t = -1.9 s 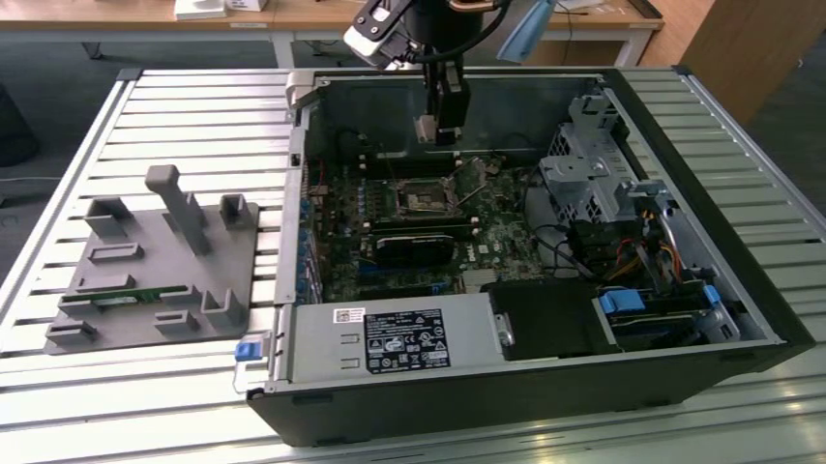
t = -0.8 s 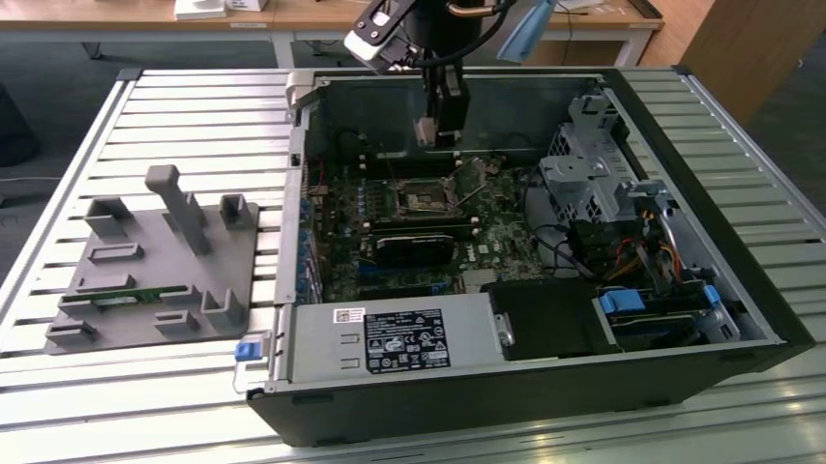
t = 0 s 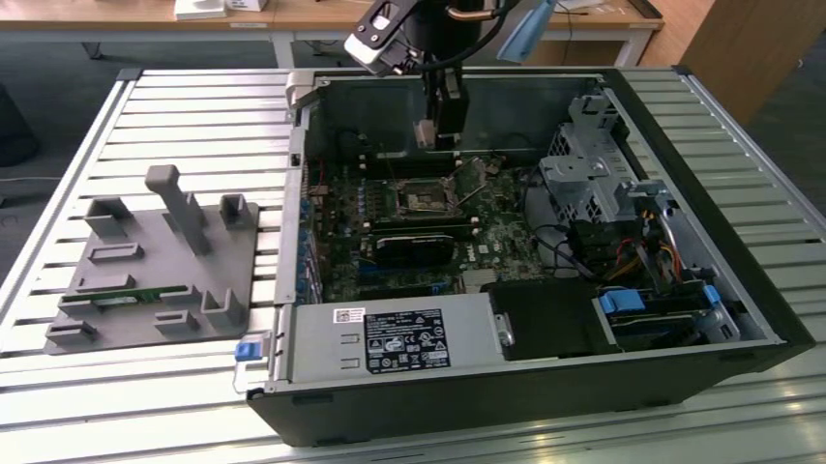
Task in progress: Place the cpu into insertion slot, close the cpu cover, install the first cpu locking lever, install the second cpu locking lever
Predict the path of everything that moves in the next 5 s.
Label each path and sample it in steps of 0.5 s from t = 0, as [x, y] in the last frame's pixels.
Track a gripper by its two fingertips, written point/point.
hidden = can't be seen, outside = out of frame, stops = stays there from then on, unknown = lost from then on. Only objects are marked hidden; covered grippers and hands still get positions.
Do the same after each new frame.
square silver CPU: [434, 134] [434, 136] [433, 137] [433, 139] [432, 141] [432, 143] [432, 144] [432, 147] [432, 149] stops
gripper: [442, 158]/[435, 134] [442, 160]/[435, 135] [441, 161]/[435, 137] [441, 163]/[434, 139] [441, 165]/[434, 141] [441, 167]/[434, 143] [440, 169]/[434, 145] [440, 171]/[434, 147] stops

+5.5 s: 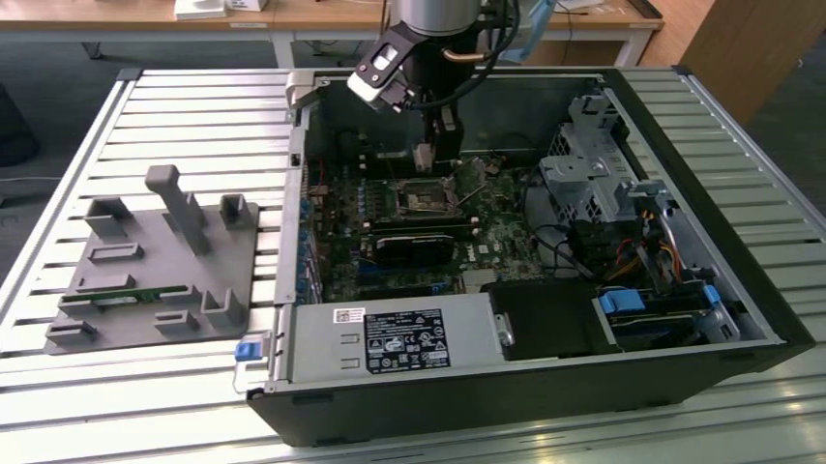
square silver CPU: [431, 156] [431, 158] [431, 160] [431, 162] [431, 163] [430, 165] [430, 168] [430, 171] [431, 175] stops
gripper: [439, 181]/[433, 156] [439, 183]/[432, 159] [438, 185]/[432, 160] [438, 187]/[432, 162] [438, 188]/[432, 164] [438, 189]/[432, 165] [437, 193]/[431, 168] [438, 196]/[432, 172] [440, 197]/[434, 174] [440, 201]/[434, 178] [437, 205]/[431, 182]

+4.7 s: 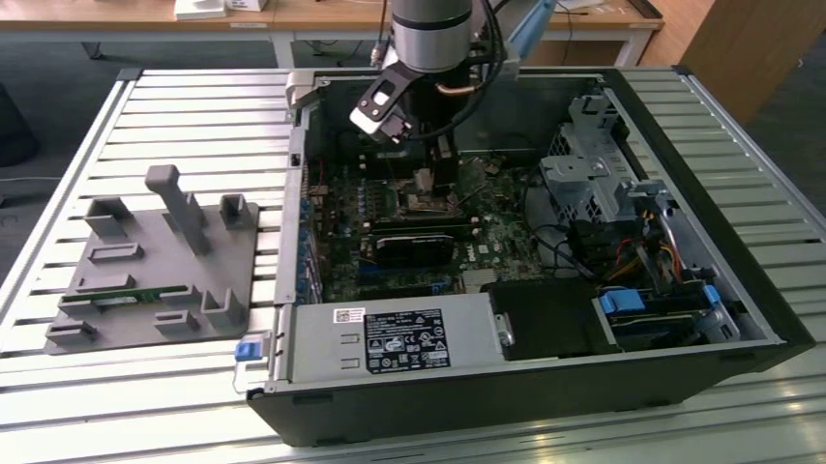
gripper: [439, 203]/[433, 180] [437, 205]/[431, 182] [434, 204]/[429, 181] [433, 207]/[427, 185] [432, 208]/[426, 186] [430, 210]/[425, 188] [429, 211]/[424, 189] stops

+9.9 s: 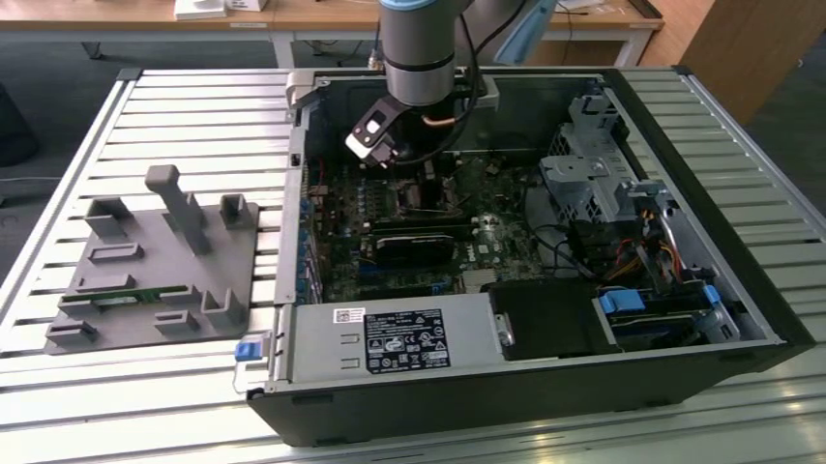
gripper: [428, 219]/[423, 193] [428, 215]/[423, 190] [426, 210]/[423, 193] [424, 204]/[423, 197] [423, 200]/[423, 200] [423, 199]/[423, 198] [423, 197]/[423, 197] [423, 194]/[423, 194] [423, 190]/[423, 189] [422, 185]/[422, 184] [423, 178]/[423, 178]

